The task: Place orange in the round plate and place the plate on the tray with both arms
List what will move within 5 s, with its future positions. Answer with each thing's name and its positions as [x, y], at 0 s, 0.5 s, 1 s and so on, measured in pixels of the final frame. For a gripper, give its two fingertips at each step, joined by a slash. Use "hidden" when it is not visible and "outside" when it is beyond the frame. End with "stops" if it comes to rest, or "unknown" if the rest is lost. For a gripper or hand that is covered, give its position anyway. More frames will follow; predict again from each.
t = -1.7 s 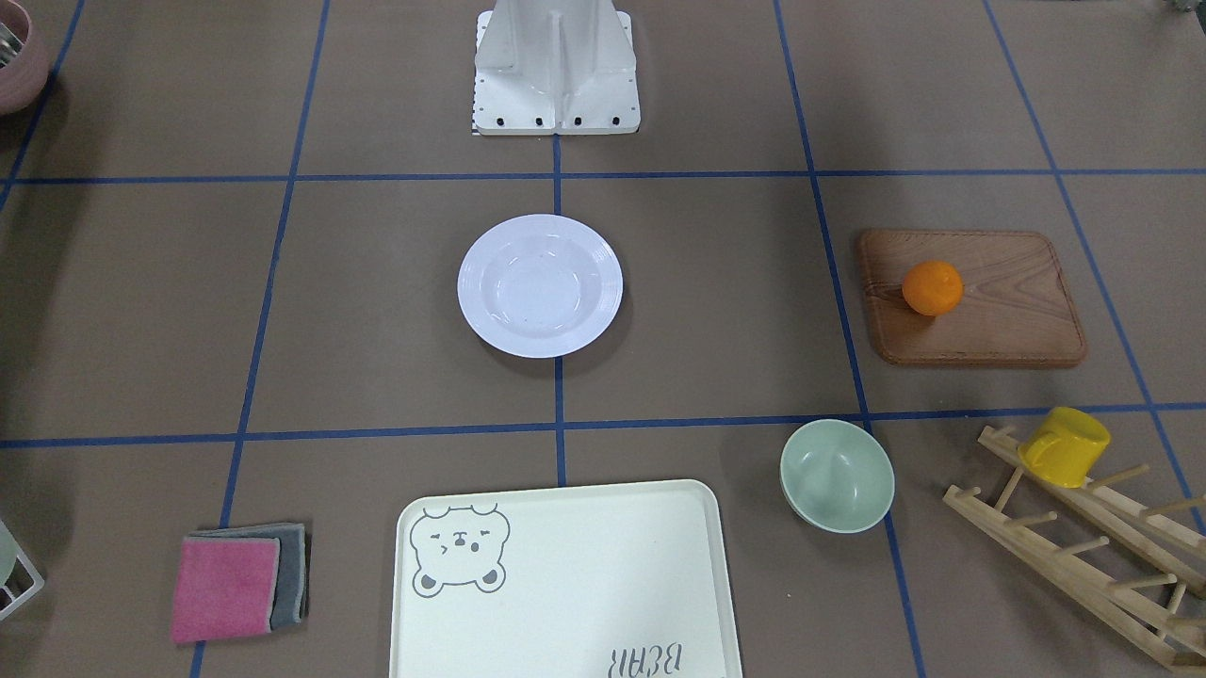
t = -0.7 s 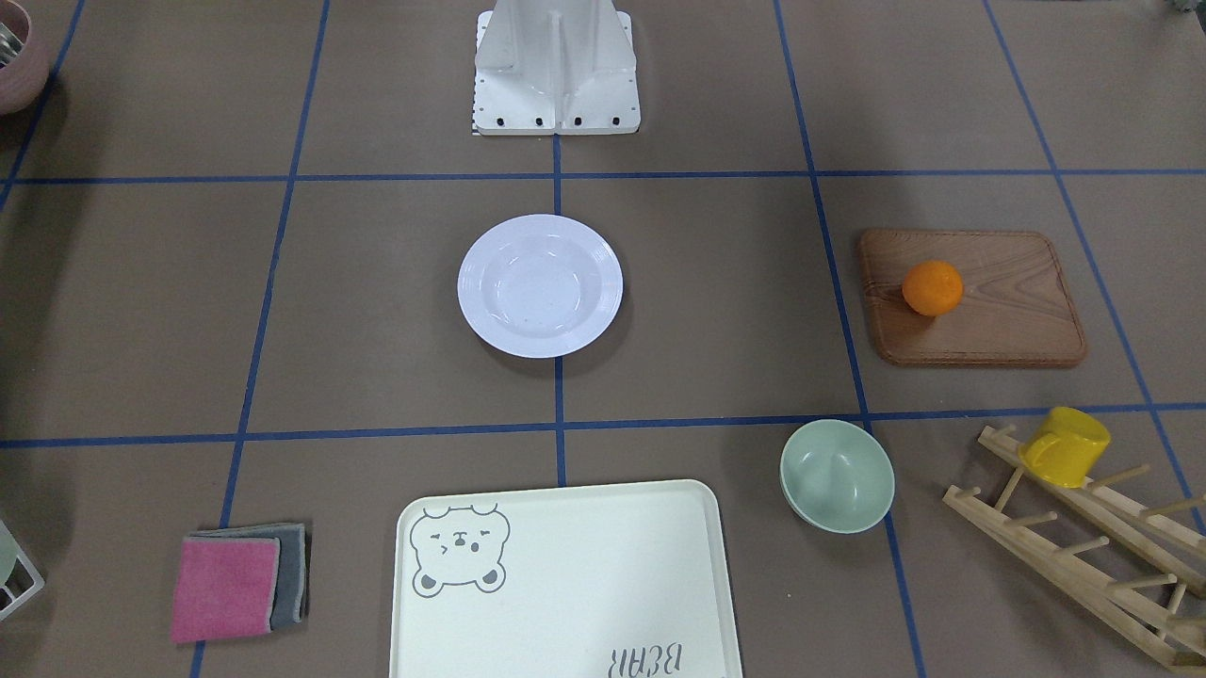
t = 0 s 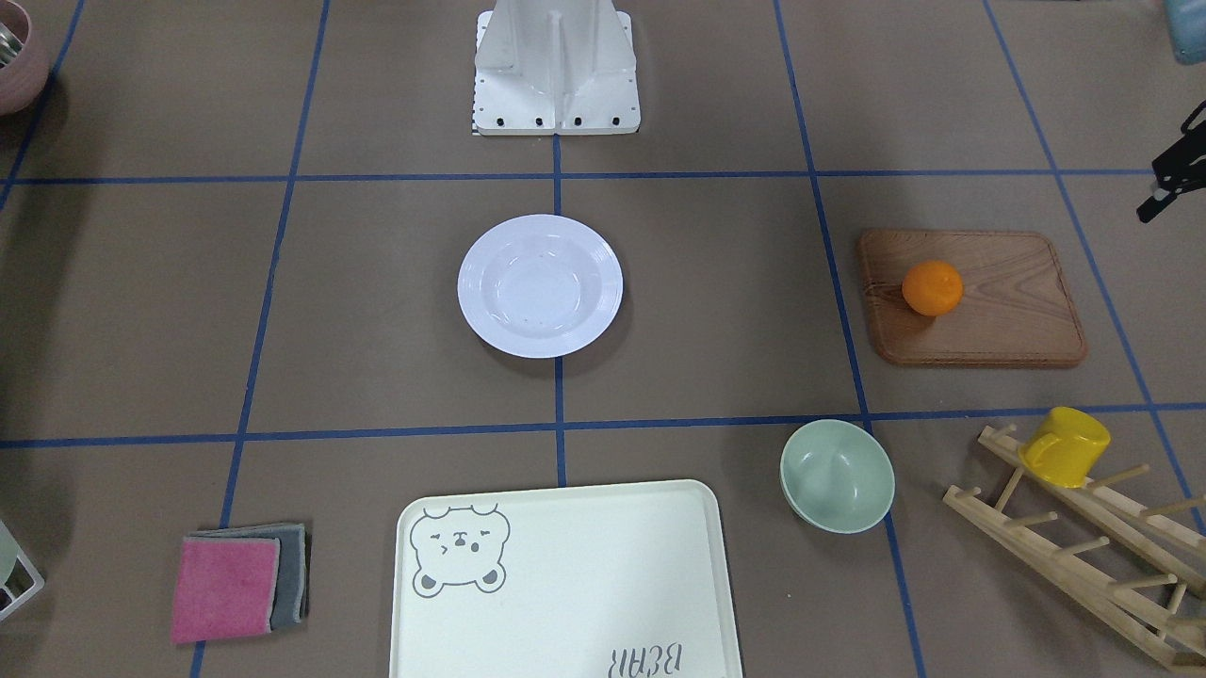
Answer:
orange: [931, 288] [931, 288] [931, 288] [931, 288] [931, 288] [930, 288] [925, 288] [884, 278] [806, 264] [686, 268] [566, 272]
robot's left gripper: outside/[1140, 222] [1065, 290]/[993, 275] [983, 302]/[915, 291] [969, 293]/[904, 282] [967, 291]/[903, 279] [966, 294]/[903, 284] [959, 294]/[897, 283] [931, 282]/[878, 270] [830, 266]/[770, 255] [660, 263]/[602, 256] [564, 275]/[511, 271]

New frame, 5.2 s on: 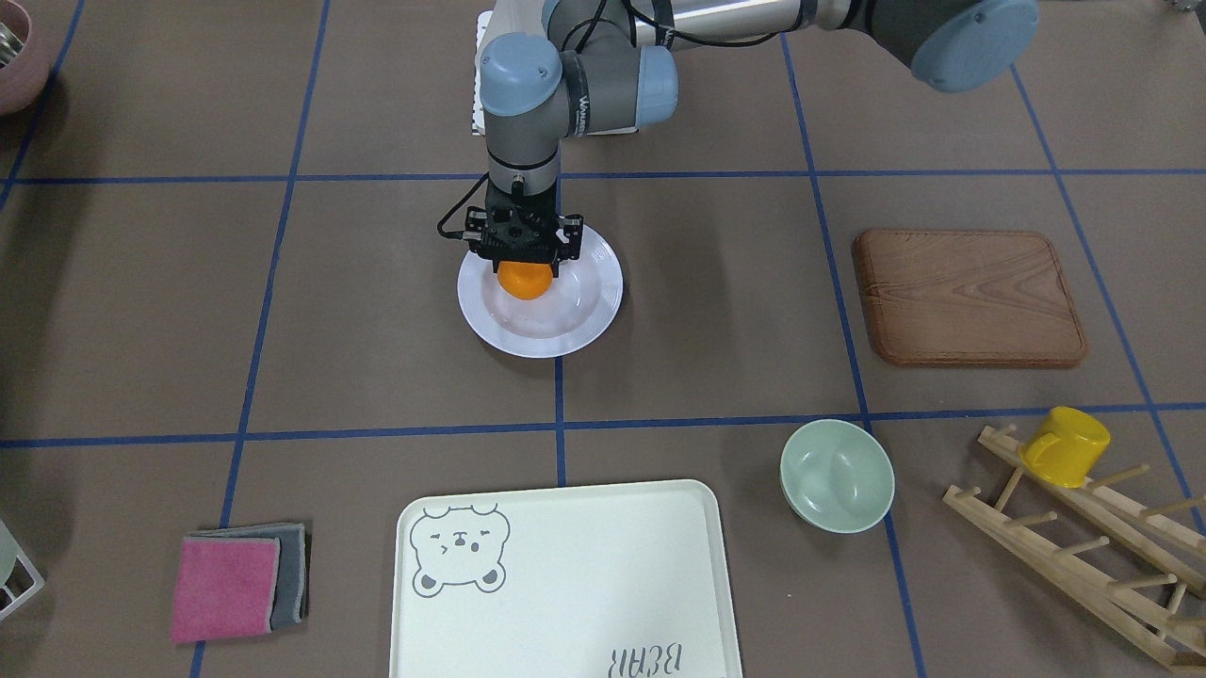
robot's left gripper: [553, 277]/[501, 273] [558, 280]/[495, 274] [675, 295]/[604, 280] [956, 344]/[873, 316] outside/[1173, 275] outside outside outside stops
robot's right gripper: outside outside outside outside [38, 248]/[32, 255] [219, 248]/[213, 255] [348, 235]/[336, 242] [412, 240]/[397, 243] [458, 258]/[443, 259] [475, 256]/[462, 257] [493, 252]/[483, 252]

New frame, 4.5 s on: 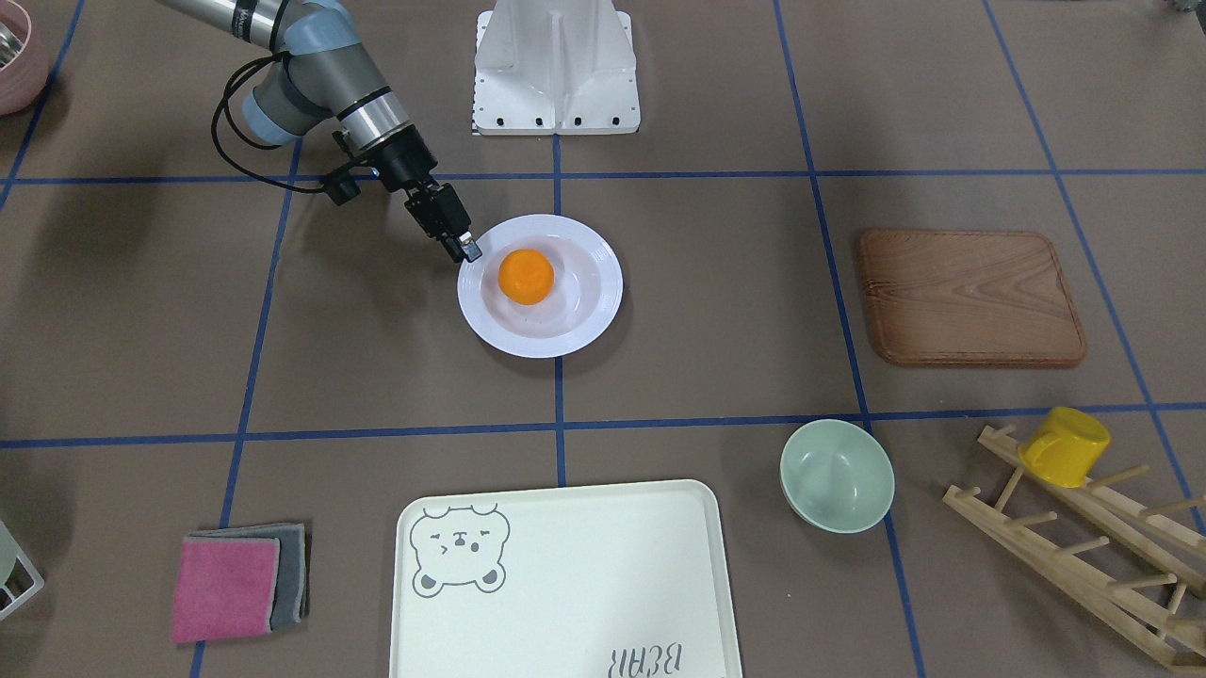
orange: [526, 277] [531, 282] [537, 287] [542, 292] [537, 389] [531, 493] [529, 591] [550, 648] [547, 627] [546, 607] [549, 585]
white round plate: [539, 284] [544, 290] [549, 295] [554, 301] [544, 377] [533, 460] [527, 538] [554, 589] [557, 584] stops
robot's right gripper: [475, 256]/[461, 257] [492, 252]/[482, 253] [498, 251]/[493, 251] [502, 255]/[500, 255] [490, 271]/[490, 271] [472, 317]/[473, 318] [487, 459]/[487, 459] [521, 512]/[520, 511] [531, 504]/[530, 498] [546, 441]/[521, 427] [477, 431]/[426, 408]

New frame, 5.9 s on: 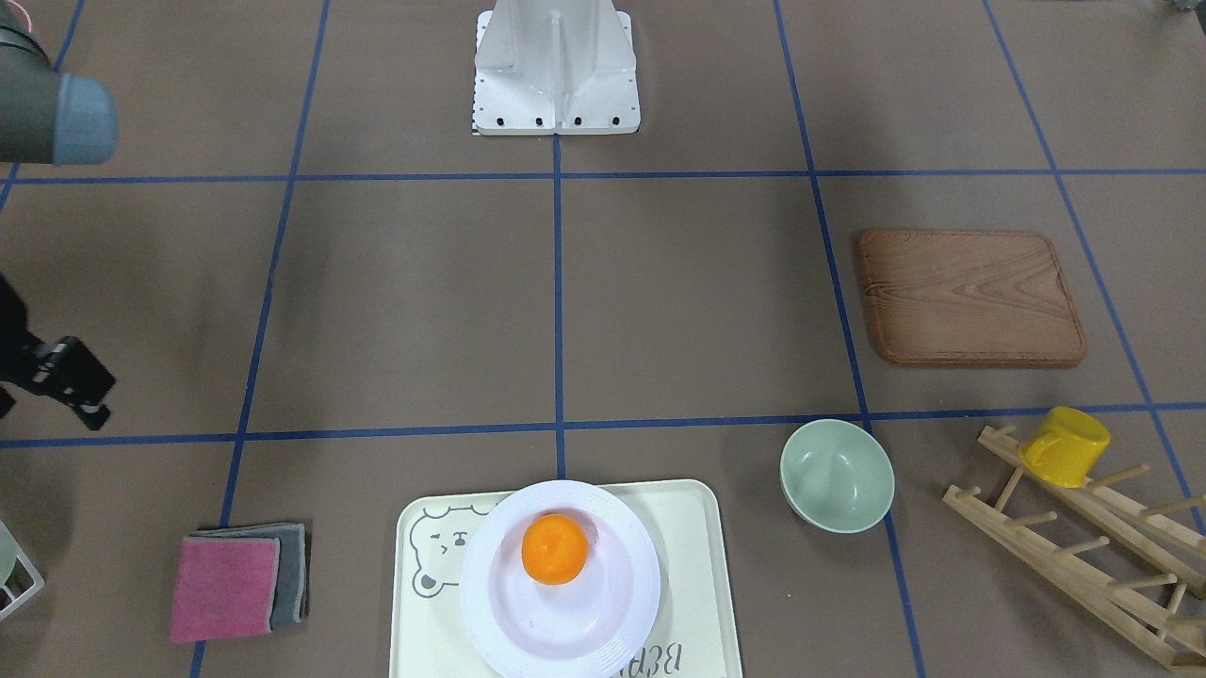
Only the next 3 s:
robot's right gripper: [101, 420]/[12, 412] outside outside outside outside stops

